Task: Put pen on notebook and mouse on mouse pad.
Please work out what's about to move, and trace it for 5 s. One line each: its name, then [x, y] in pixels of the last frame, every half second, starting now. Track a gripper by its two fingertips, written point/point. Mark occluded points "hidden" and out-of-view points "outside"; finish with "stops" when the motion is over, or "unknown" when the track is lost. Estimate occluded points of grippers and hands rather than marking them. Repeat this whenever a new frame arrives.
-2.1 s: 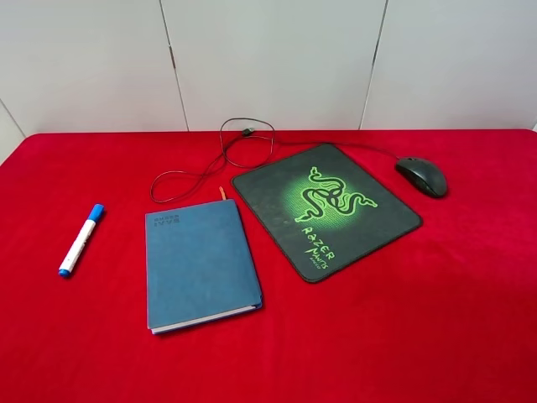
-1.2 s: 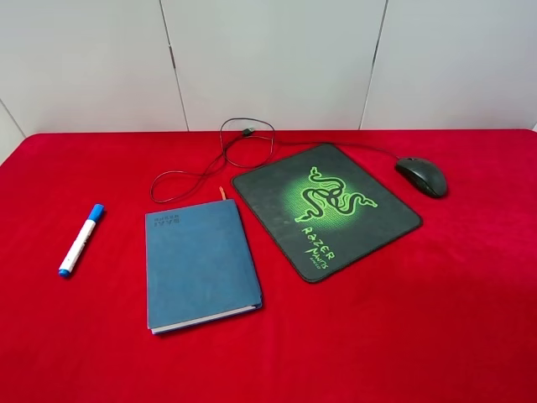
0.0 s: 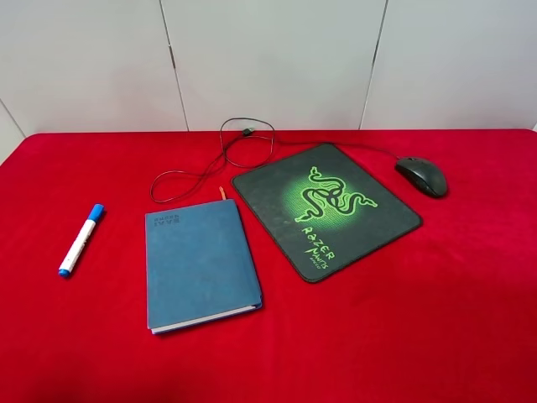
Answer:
white marker pen with blue cap: [81, 240] [81, 240] [81, 240] [81, 240] [81, 240] [81, 240] [81, 240] [81, 240] [76, 240] [69, 237] [43, 226]
left gripper: outside [0, 219]/[15, 219] [3, 217]/[61, 220] [18, 232]/[87, 234] [35, 239]/[99, 240] [41, 240]/[103, 242] [45, 242]/[105, 243] [54, 244]/[98, 243] [69, 243]/[82, 243] [63, 238]/[77, 239] [37, 225]/[55, 226]

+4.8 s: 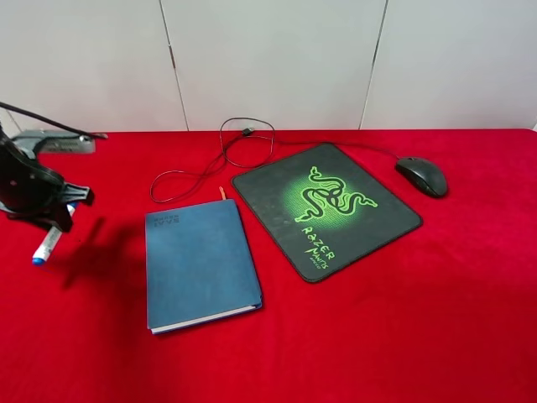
white marker pen with blue cap: [56, 231] [27, 220] [77, 233] [123, 244] [172, 239] [183, 244] [187, 251] [189, 254] stops
left gripper: [50, 229]/[66, 231] [21, 219]/[41, 220] [72, 229]/[92, 232] [117, 241]/[136, 244] [165, 239]/[182, 242] [177, 246]/[192, 250] [181, 252]/[196, 256] [167, 250]/[213, 261] [156, 238]/[220, 256] [134, 213]/[206, 235] [91, 201]/[170, 223]

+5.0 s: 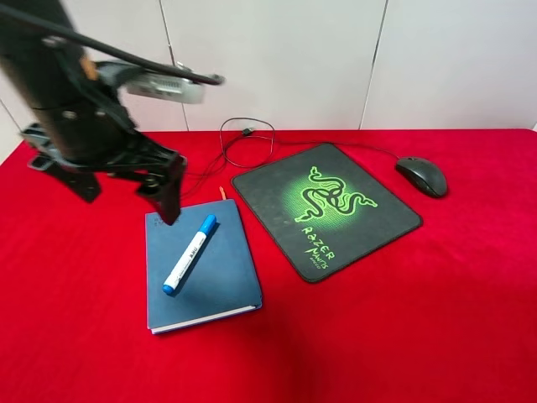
left gripper: [91, 201]/[170, 223] [3, 211]/[94, 235] outside outside outside outside outside outside outside outside outside

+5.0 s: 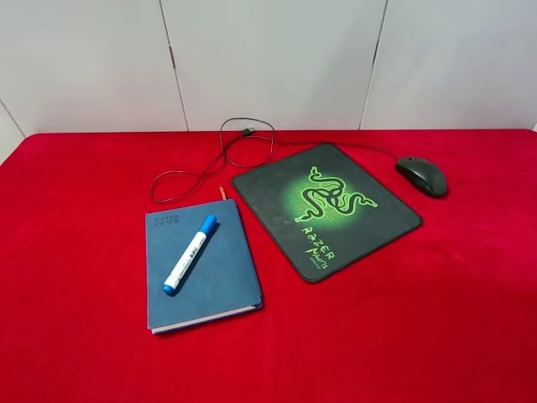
black wired mouse: [422, 176] [422, 176] [422, 176] [422, 176] [422, 176] [422, 176] [423, 174] [424, 171] [429, 152] [427, 128] [390, 133]
right gripper: outside [464, 133]/[524, 113] [442, 147]/[490, 125] [420, 161]/[461, 140] [411, 170]/[448, 151] [407, 183]/[442, 165] [410, 181]/[438, 166] [413, 179]/[435, 167] [419, 159]/[440, 149] [416, 135]/[441, 124] [379, 139]/[407, 128]

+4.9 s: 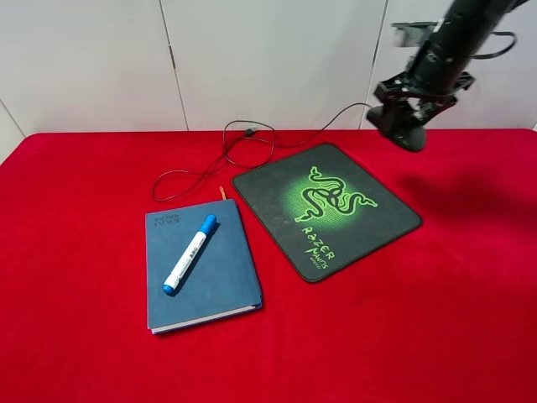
black wired mouse: [396, 128] [370, 147] [343, 166] [322, 183] [321, 193] stops
right gripper: [385, 134]/[414, 123] [358, 154]/[384, 144] [330, 174]/[355, 164] [307, 191]/[333, 179] [302, 195]/[342, 174] [303, 195]/[346, 173] [310, 188]/[355, 167] [323, 163]/[374, 142] [359, 150]/[421, 129] [441, 201]/[525, 174] outside

